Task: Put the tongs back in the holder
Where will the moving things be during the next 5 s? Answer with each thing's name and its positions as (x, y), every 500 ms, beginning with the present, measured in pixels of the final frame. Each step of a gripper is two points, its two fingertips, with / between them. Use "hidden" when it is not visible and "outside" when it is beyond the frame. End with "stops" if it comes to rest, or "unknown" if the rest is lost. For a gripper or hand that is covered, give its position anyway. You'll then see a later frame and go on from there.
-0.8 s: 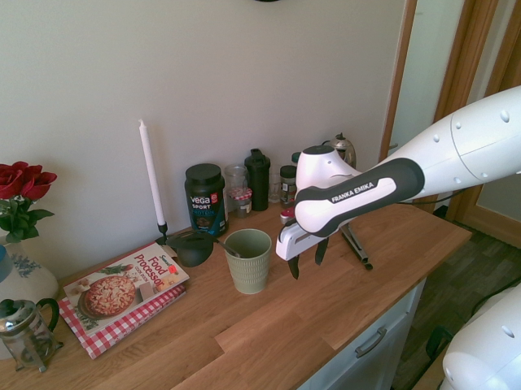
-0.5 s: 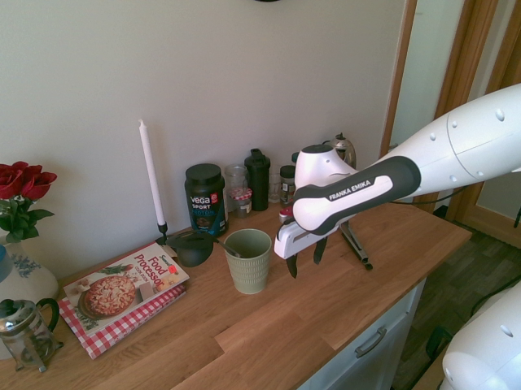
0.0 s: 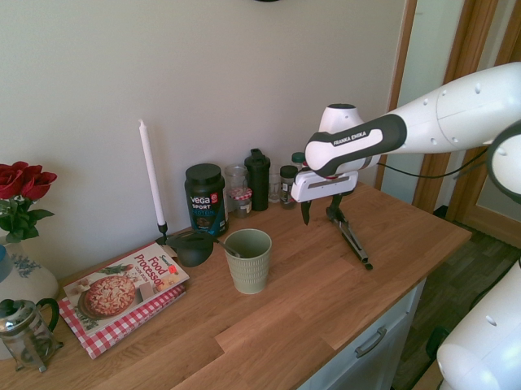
metal tongs with black tips: (348, 236) (348, 236) (348, 236) (348, 236) (346, 237) (344, 238) (335, 213) (299, 177) (258, 173) (234, 177) (231, 183)
robot gripper: (307, 225)/(332, 219) (323, 225)/(346, 219) (322, 230)/(345, 224) (322, 234)/(343, 228) (327, 233)/(340, 230) (332, 233)/(337, 231) (323, 207)/(328, 205) (286, 169)/(292, 167) (245, 164)/(254, 160) (224, 168)/(233, 163) (222, 173)/(232, 170)

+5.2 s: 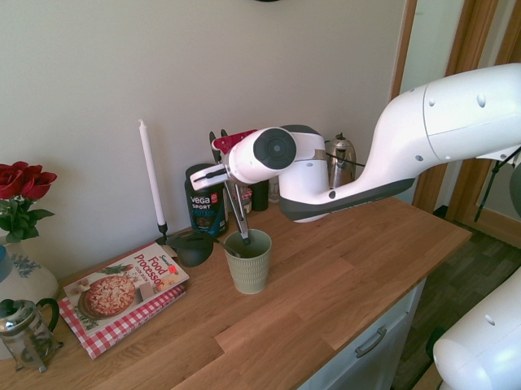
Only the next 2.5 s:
metal tongs with black tips: (232, 186) (236, 196) (240, 206) (244, 214) (246, 220) (244, 221)
robot gripper: (223, 175)/(234, 172) (227, 186)/(237, 182) (230, 196)/(241, 193) (233, 204)/(244, 201) (228, 211)/(255, 203) (221, 206)/(253, 197)

